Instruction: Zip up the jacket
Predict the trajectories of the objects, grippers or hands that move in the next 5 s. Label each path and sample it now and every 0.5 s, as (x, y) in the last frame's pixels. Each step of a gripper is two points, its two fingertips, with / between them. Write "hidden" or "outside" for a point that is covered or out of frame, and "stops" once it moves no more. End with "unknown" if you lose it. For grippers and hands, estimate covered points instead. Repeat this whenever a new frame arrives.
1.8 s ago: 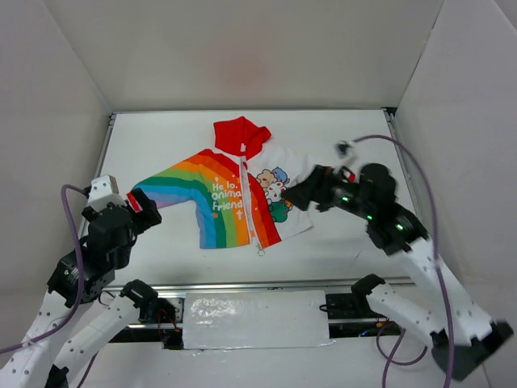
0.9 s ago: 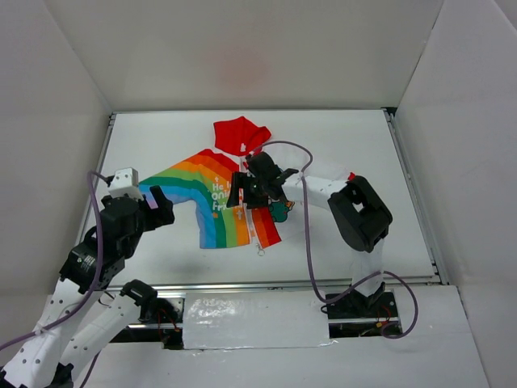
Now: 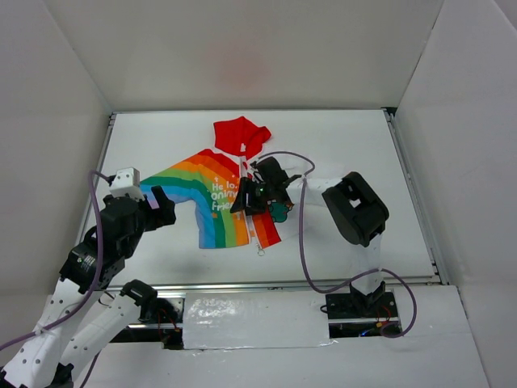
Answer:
robot's left gripper: (142, 207)/(172, 202) (143, 207)/(173, 202) (143, 207)/(173, 202) (143, 206)/(174, 202) (143, 206)/(173, 202) (179, 221)/(203, 218) (209, 234)/(222, 234) (213, 233)/(225, 232) (217, 235)/(226, 234) (221, 232)/(226, 232) (224, 234)/(224, 234)
robot's right gripper: (231, 212)/(242, 215) (235, 220)/(244, 224) (238, 227)/(243, 229) (235, 230)/(241, 233) (239, 239)/(239, 239) (228, 218)/(228, 218) (223, 214)/(223, 214) (224, 219)/(224, 219) stops

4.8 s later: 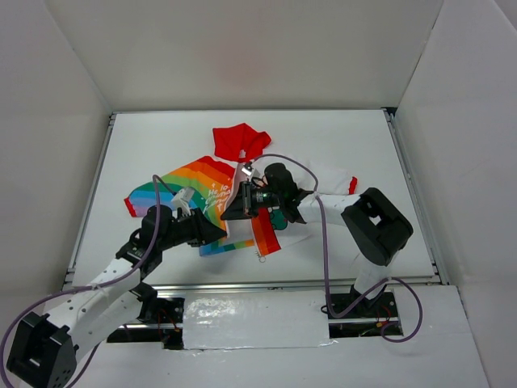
rainbow and white hooded jacket: (240, 192) (240, 192) (240, 192) (240, 192) (240, 192) (240, 192) (239, 193) (239, 195) (238, 201) (238, 205) (238, 209)
robot's left gripper: (221, 232)/(226, 232) (224, 233)/(224, 233) (221, 230)/(221, 230) (217, 234)/(217, 234) (218, 235)/(218, 235) (218, 237)/(218, 237) (217, 237)/(217, 237) (221, 231)/(221, 231) (224, 220)/(224, 220) (228, 223)/(228, 223) (229, 223)/(229, 223)
robot's right gripper: (221, 218)/(221, 218) (220, 218)/(222, 219) (242, 224)/(255, 225) (263, 248)/(273, 245) (263, 249)/(273, 245) (263, 252)/(273, 248) (263, 250)/(263, 250) (253, 245)/(253, 245) (246, 239)/(246, 239) (246, 230)/(246, 230) (244, 227)/(244, 227)

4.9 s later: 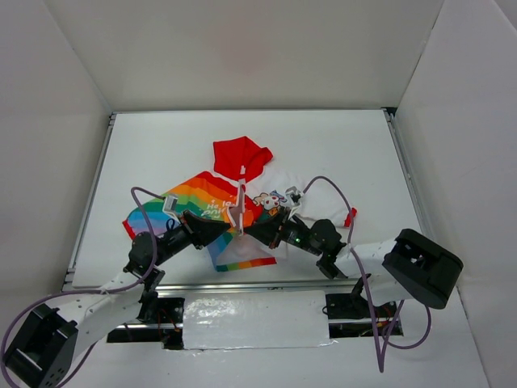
robot's left gripper: (229, 223)/(229, 223) (230, 225)/(230, 225) (228, 224)/(228, 224) (229, 224)/(229, 224) (229, 224)/(229, 224) (231, 226)/(231, 226) (231, 225)/(231, 225) (231, 226)/(231, 226) (234, 235)/(234, 235) (236, 241)/(236, 241) (243, 249)/(243, 249)
robot's right gripper: (244, 227)/(244, 227) (242, 228)/(242, 228) (242, 226)/(242, 226) (243, 226)/(243, 226) (244, 226)/(244, 226) (244, 225)/(244, 225) (242, 220)/(242, 220) (240, 219)/(240, 219) (240, 224)/(240, 224) (243, 230)/(243, 230) (248, 239)/(248, 239)

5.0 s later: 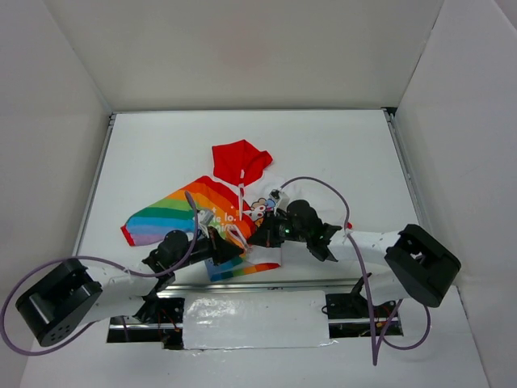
robot's right gripper: (248, 239)/(248, 239) (249, 244)/(249, 244) (243, 242)/(247, 241) (245, 239)/(257, 234) (251, 260)/(261, 256) (246, 261)/(254, 257) (244, 259)/(249, 255) (244, 263)/(250, 261) (246, 265)/(251, 263) (246, 265)/(252, 264) (243, 261)/(248, 260)

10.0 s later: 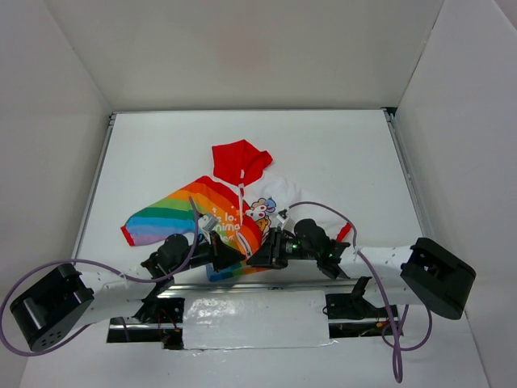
rainbow and white hooded jacket: (235, 217) (235, 217) (235, 217) (235, 217) (235, 217) (235, 217) (235, 217) (235, 217) (240, 228) (239, 221) (233, 216)
robot's left gripper: (244, 255)/(244, 255) (244, 255)/(244, 255) (245, 255)/(245, 255) (245, 251)/(245, 251) (243, 249)/(243, 249) (245, 254)/(245, 254) (247, 255)/(247, 255) (249, 258)/(249, 258) (255, 273)/(255, 273) (249, 259)/(249, 259) (240, 241)/(248, 243)
robot's right gripper: (247, 262)/(250, 264) (247, 263)/(247, 263) (247, 262)/(247, 262) (238, 252)/(238, 252) (243, 249)/(243, 249) (246, 246)/(246, 246) (249, 243)/(249, 243) (247, 244)/(247, 244) (238, 189)/(238, 189) (230, 145)/(230, 145) (251, 83)/(251, 83)

